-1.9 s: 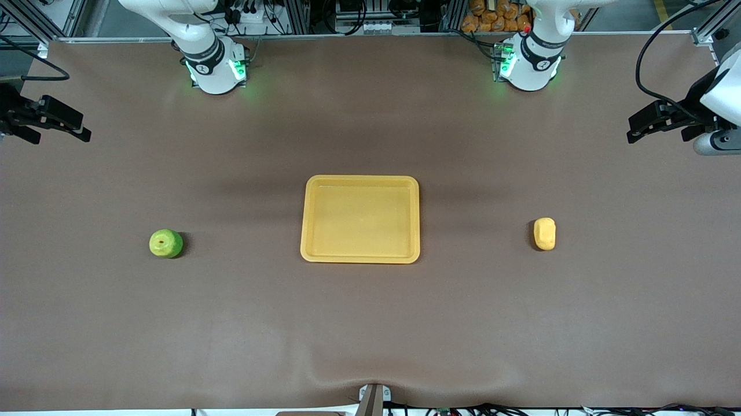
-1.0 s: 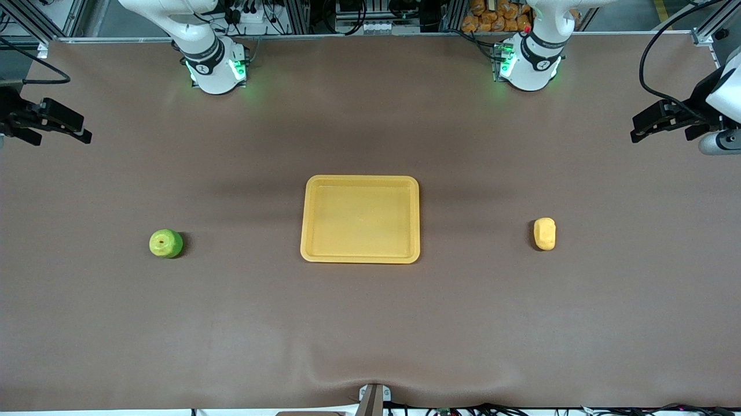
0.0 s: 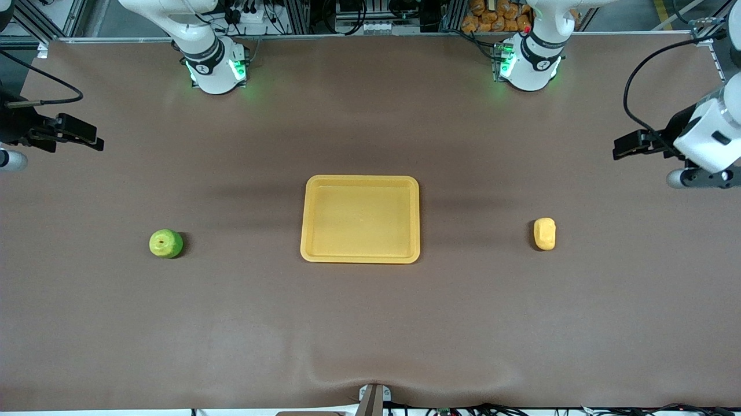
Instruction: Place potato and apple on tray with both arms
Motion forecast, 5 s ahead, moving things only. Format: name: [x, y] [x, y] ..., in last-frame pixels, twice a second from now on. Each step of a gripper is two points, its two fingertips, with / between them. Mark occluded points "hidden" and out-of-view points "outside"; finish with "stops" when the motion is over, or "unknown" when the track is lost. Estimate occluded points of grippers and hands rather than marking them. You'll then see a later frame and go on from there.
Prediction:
robot's left gripper: [623, 156]/[671, 153] [598, 190]/[641, 189] [580, 209]/[619, 208] [566, 224]/[601, 223] [556, 230]/[589, 229] [545, 233]/[575, 233] [542, 234]/[570, 234] [540, 234]/[566, 234] [542, 234]/[559, 234] stops
robot's right gripper: [57, 148]/[101, 146] [57, 148]/[101, 146] [56, 148]/[100, 146] [58, 149]/[101, 148] [65, 155]/[107, 153] [87, 170]/[127, 168] [114, 190]/[150, 189] [121, 219]/[158, 215] [133, 239]/[166, 235] [141, 244]/[173, 242] [153, 244]/[178, 243]

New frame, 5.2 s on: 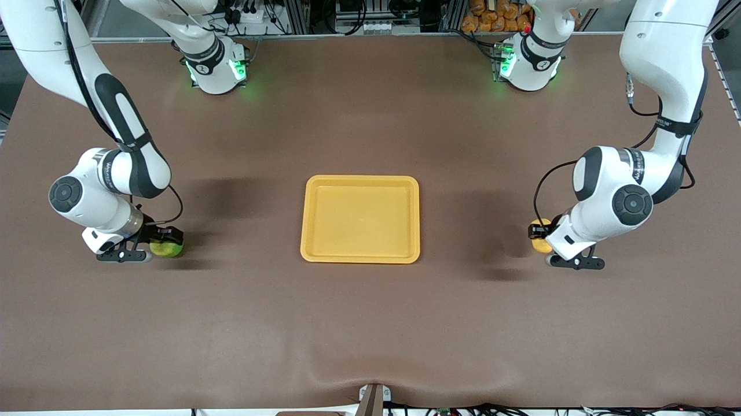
green apple: [166, 244] [224, 218] [261, 213] [295, 211] [328, 209] stops
yellow potato: [541, 236] [515, 231] [479, 230] [441, 229] [404, 229] [402, 234] stops
robot's left gripper: [537, 237]/[554, 238] [512, 231]/[530, 232] [469, 225]/[487, 223] [415, 221]/[433, 218] [395, 224]/[412, 222] [393, 232]/[410, 230] [389, 236]/[406, 235] [391, 238]/[408, 237] [393, 238]/[409, 237] [389, 237]/[420, 235] [424, 244]/[460, 244]
robot's right gripper: [155, 243]/[180, 242] [206, 218]/[232, 219] [273, 198]/[300, 201] [311, 204]/[335, 208] [311, 204]/[340, 211] [258, 211]/[290, 217] [179, 213]/[213, 217] [119, 169]/[156, 168] [33, 142]/[80, 139] [36, 133]/[81, 136] [34, 132]/[80, 135]

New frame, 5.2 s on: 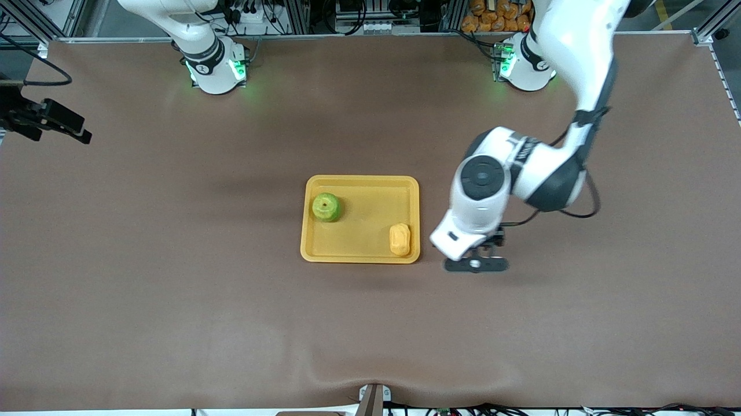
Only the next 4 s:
robot's left gripper: [451, 248]/[488, 247] [523, 237]/[567, 233] [572, 204]/[621, 198] [615, 168]/[665, 164] [636, 145]/[687, 138] [636, 124]/[687, 117] [631, 115]/[682, 108] stops
robot's right gripper: [42, 137]/[88, 139] [52, 141]/[97, 143] [50, 140]/[95, 140] [44, 135]/[90, 135] [38, 135]/[85, 135] [27, 133]/[74, 135] stops

